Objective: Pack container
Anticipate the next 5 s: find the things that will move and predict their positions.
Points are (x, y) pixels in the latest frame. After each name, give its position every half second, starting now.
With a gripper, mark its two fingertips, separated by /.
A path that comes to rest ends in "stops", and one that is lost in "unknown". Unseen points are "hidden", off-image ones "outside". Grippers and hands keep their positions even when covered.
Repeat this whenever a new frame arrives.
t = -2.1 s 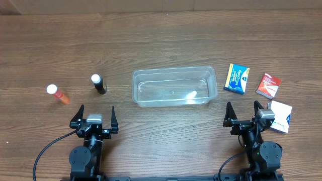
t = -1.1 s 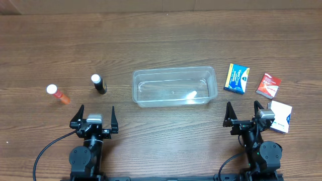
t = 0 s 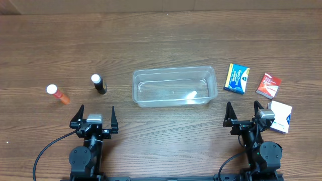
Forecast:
dark bottle with white cap: (99, 84) (99, 84) (99, 84) (99, 84) (99, 84) (99, 84) (99, 84) (99, 84) (105, 80) (135, 73) (143, 76)
robot's left gripper: (84, 106)/(112, 108) (84, 106)/(112, 108) (75, 101)/(106, 101) (80, 92)/(110, 91) (71, 82)/(99, 75) (84, 86)/(108, 80) (92, 84)/(103, 80) (94, 83)/(100, 81) (99, 81)/(105, 80) (133, 70)/(140, 70) (140, 72)/(147, 72)
robot's right gripper: (229, 103)/(255, 102) (229, 103)/(255, 102) (232, 97)/(258, 97) (229, 84)/(255, 88) (236, 82)/(262, 88) stops

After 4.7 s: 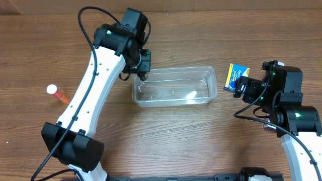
dark bottle with white cap: (142, 71) (143, 78) (143, 83) stops
orange tube with white cap: (58, 95) (58, 95) (58, 95) (58, 95) hidden (58, 95) (58, 95) (58, 95) (59, 93) (59, 90) (112, 64)
robot's left gripper: (138, 69)/(145, 69) (141, 76)/(148, 76) (140, 80)/(150, 79) (130, 71)/(156, 70) (58, 79)/(86, 62) (38, 98)/(59, 78) (46, 102)/(65, 85) (54, 101)/(66, 92) (56, 98)/(61, 94) (59, 91)/(63, 88) (108, 68)/(113, 67)

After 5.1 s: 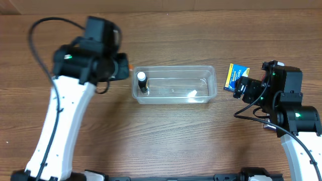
orange tube with white cap: (125, 63) (142, 82) (142, 89) (141, 92) stops
robot's left gripper: (118, 70)/(123, 69) (138, 83)/(143, 83) (139, 89)/(143, 89) (135, 93)/(145, 93) (135, 92)/(146, 92) (116, 67)/(145, 66) (61, 73)/(95, 62) (67, 71)/(99, 61) stops
robot's right gripper: (237, 83)/(263, 89) (237, 83)/(263, 89) (237, 83)/(263, 89) (237, 83)/(263, 89) (237, 83)/(263, 89) (238, 81)/(264, 88) (233, 56)/(257, 64) (229, 69)/(251, 76) (226, 76)/(248, 82) (228, 77)/(246, 82) (230, 76)/(245, 81)

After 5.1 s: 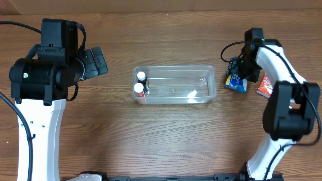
blue and yellow VapoDrops box: (237, 77) (231, 65) (208, 77) (202, 84) (202, 88) (199, 90) stops
robot's right gripper: (231, 73)/(247, 78) (212, 64)/(232, 65) (196, 78)/(213, 78) (194, 83)/(210, 82) (195, 87)/(212, 87) (193, 84)/(215, 84) (269, 57)/(296, 74) (283, 100)/(302, 122) (282, 96)/(306, 111) (276, 103)/(302, 111) (270, 110)/(294, 115)

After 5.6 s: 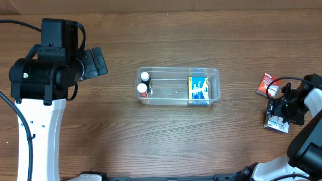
white and blue box: (278, 117) (277, 115) (266, 89) (229, 56) (191, 70) (187, 84) (180, 89) stops
robot's right gripper: (266, 115)/(287, 120) (268, 114)/(285, 118) (265, 85)/(279, 87) (221, 56)/(235, 54) (183, 71)/(195, 70) (180, 84)/(191, 84) (172, 89)/(184, 88) (171, 88)/(189, 87) (179, 84)/(179, 84) (176, 91)/(176, 91) (176, 93)/(176, 93)

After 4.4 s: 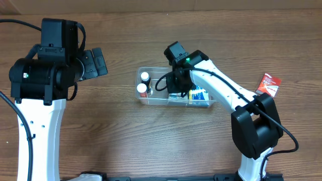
small red box: (269, 86) (269, 86) (269, 86) (269, 86) (269, 86) (268, 87) (268, 87) (267, 87) (266, 87) (264, 82) (249, 61)
robot's right gripper: (176, 90)/(176, 90) (176, 93)/(176, 93) (180, 87)/(182, 87) (251, 42)/(278, 54) (268, 68)/(289, 82) (261, 78)/(281, 91) (258, 81)/(278, 93) (257, 82)/(274, 93) (259, 85)/(272, 93) (257, 80)/(269, 87) (208, 60)/(223, 60)

